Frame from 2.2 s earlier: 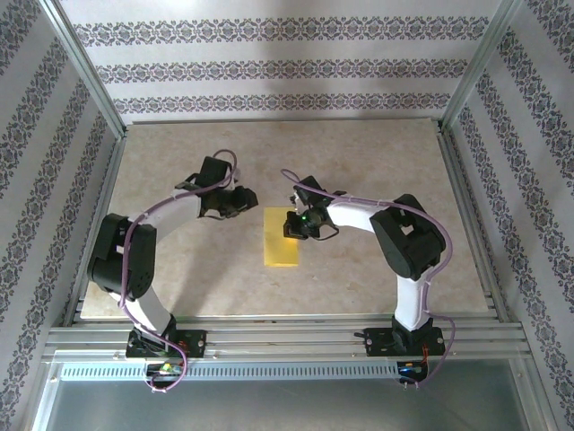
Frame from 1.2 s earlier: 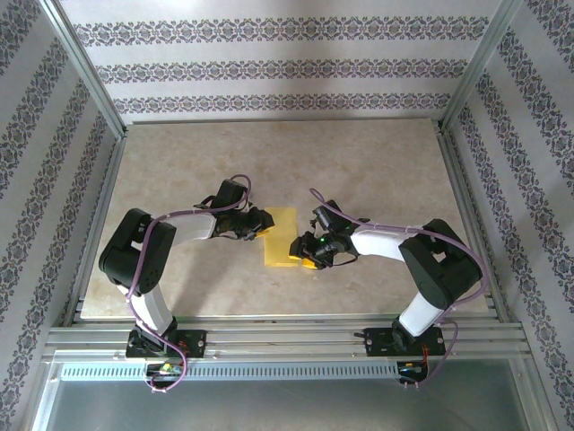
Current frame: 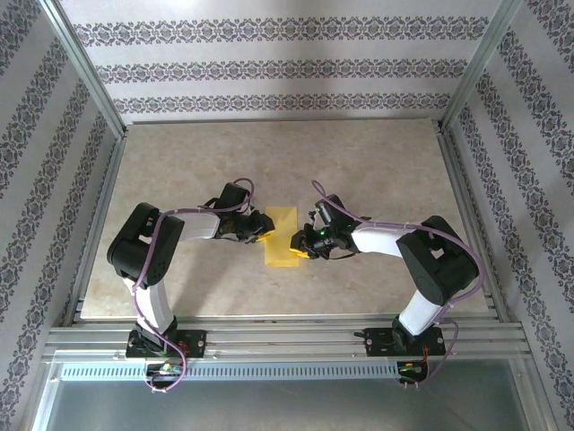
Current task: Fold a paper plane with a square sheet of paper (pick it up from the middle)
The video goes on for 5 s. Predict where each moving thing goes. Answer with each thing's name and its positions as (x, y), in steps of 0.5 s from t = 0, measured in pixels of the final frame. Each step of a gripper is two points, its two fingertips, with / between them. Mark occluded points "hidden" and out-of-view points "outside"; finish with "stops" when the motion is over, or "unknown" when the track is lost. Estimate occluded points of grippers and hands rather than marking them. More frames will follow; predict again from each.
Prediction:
robot's left gripper: (269, 234)/(274, 231) (269, 234)/(274, 231) (274, 223)/(280, 219) (275, 227)/(280, 224) (275, 227)/(280, 224) (274, 222)/(278, 220) (270, 227)/(272, 226) stops
robot's right gripper: (291, 249)/(295, 251) (295, 254)/(295, 254) (298, 254)/(299, 254) (298, 250)/(298, 251) (285, 240)/(285, 240) (284, 240)/(284, 240) (281, 240)/(281, 240) stops

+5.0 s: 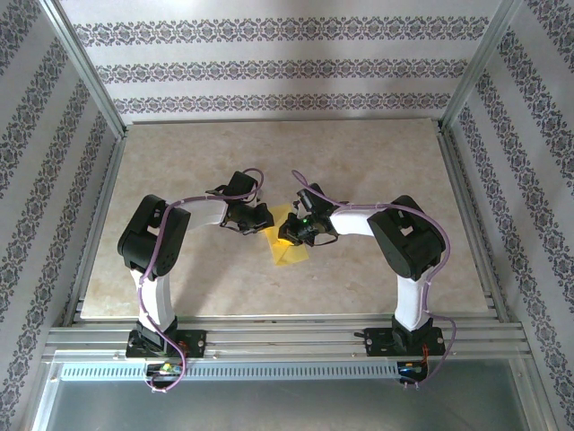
robot's left gripper: (270, 228)/(272, 227) (251, 211)/(256, 209) (259, 227)/(262, 226) (274, 238)/(274, 238) (275, 239)/(275, 239) (273, 240)/(274, 240) (273, 240)/(273, 240) (272, 240)/(273, 240) (273, 239)/(273, 239) stops
robot's right gripper: (279, 239)/(280, 240) (273, 235)/(282, 240) (277, 238)/(281, 240) (280, 241)/(280, 241) (280, 240)/(280, 241) (281, 240)/(281, 240) (286, 237)/(287, 237) (287, 238)/(287, 238) (304, 225)/(305, 225) (289, 235)/(289, 235) (288, 234)/(288, 234)

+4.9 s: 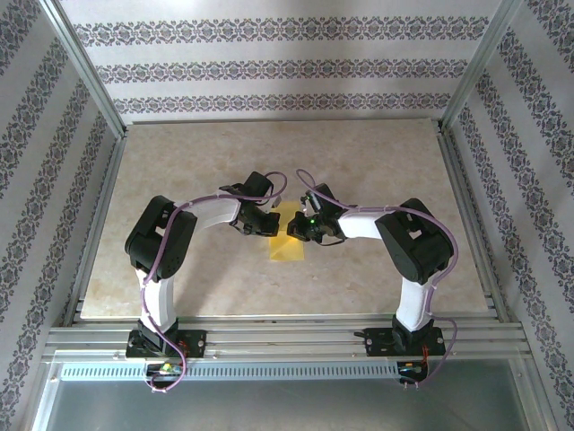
robot's left gripper: (274, 234)/(274, 234) (272, 235)/(275, 234) (279, 251)/(280, 251) (278, 252)/(278, 252) (266, 265)/(266, 265) (277, 248)/(277, 248) (273, 253)/(274, 253) (273, 253)/(274, 253) (273, 253)/(274, 253) (274, 253)/(274, 253) (272, 243)/(278, 241)
robot's right gripper: (288, 234)/(288, 234) (287, 234)/(287, 234) (287, 234)/(287, 234) (287, 234)/(287, 234) (286, 234)/(286, 234) (286, 234)/(286, 234) (286, 233)/(286, 233) (284, 236)/(285, 236) (288, 238)/(288, 238) (304, 227)/(304, 228) (299, 224)/(306, 228)

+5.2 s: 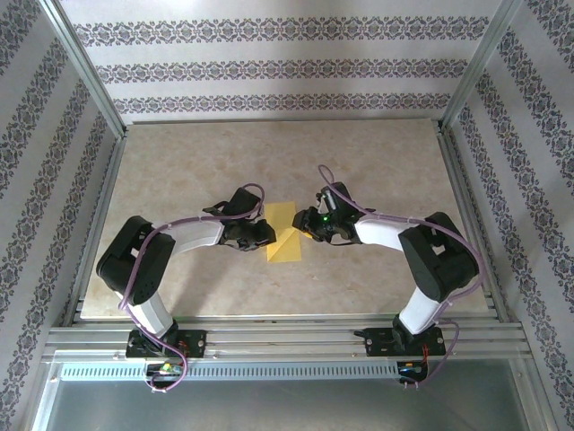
yellow folded paper: (283, 232) (283, 232) (284, 227) (283, 211) (279, 196) (280, 195) (259, 198) (238, 201) (234, 221) (238, 223) (239, 223)
robot's left gripper: (269, 243)/(274, 241) (266, 241)/(270, 240) (266, 240)/(270, 239) (255, 222)/(271, 210) (271, 210)/(279, 198) (273, 207)/(276, 203) (272, 206)/(273, 205) (241, 204)/(242, 204) (231, 220)/(232, 221) (251, 229)/(269, 231) (195, 233)/(221, 219)
robot's right gripper: (293, 226)/(301, 231) (284, 229)/(290, 234) (281, 232)/(281, 232) (287, 200)/(287, 200) (280, 193)/(280, 193) (282, 194)/(282, 194) (285, 194)/(287, 198) (319, 186)/(330, 198) (332, 194)/(348, 207) (332, 203)/(347, 214) (261, 229)/(268, 230)

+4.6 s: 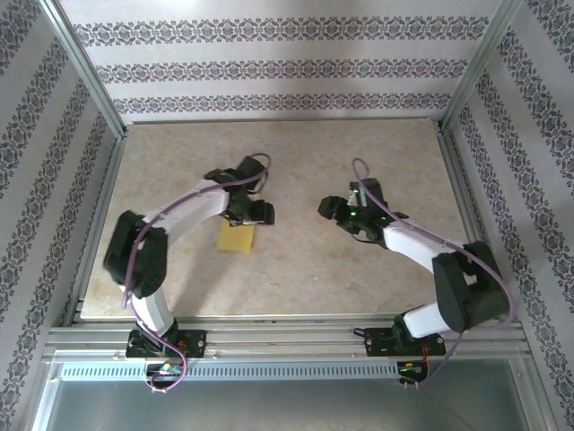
yellow folded paper: (239, 223) (239, 223) (239, 223) (264, 224) (274, 227) stops
robot's left gripper: (247, 224)/(268, 223) (189, 236)/(215, 220) (189, 236)/(214, 218) (205, 235)/(227, 218) (230, 239)/(251, 223) (248, 247)/(263, 236) (255, 251)/(264, 243) (258, 250)/(265, 245) (261, 246)/(267, 242) (264, 241)/(266, 239) (263, 234)/(263, 233)
robot's right gripper: (320, 209)/(335, 218) (252, 233)/(257, 233) (244, 237)/(248, 238) (277, 242)/(281, 241) (286, 233)/(290, 234) (283, 242)/(287, 243) (284, 244)/(288, 245) (284, 244)/(288, 245) (285, 243)/(288, 245) (284, 243)/(288, 245) (278, 227)/(293, 222)

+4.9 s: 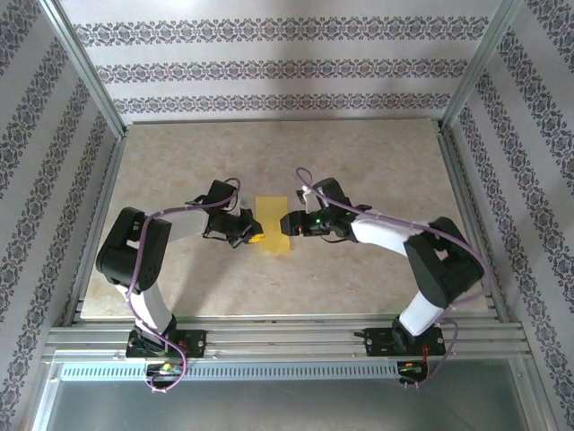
yellow folded paper: (273, 225) (268, 224) (268, 224) (265, 227) (262, 230) (260, 233) (260, 235) stops
robot's left gripper: (263, 236)/(264, 236) (263, 233)/(263, 233) (263, 233)/(263, 233) (263, 233)/(263, 233) (238, 228)/(245, 221) (258, 225)/(262, 221) (258, 226)/(260, 225) stops
robot's right gripper: (280, 228)/(293, 228) (272, 250)/(282, 235) (265, 253)/(272, 238) (264, 242)/(266, 238) (264, 248)/(264, 247) (261, 255)/(261, 254) (258, 258)/(259, 257) (261, 250)/(261, 249) (264, 246)/(265, 245) stops

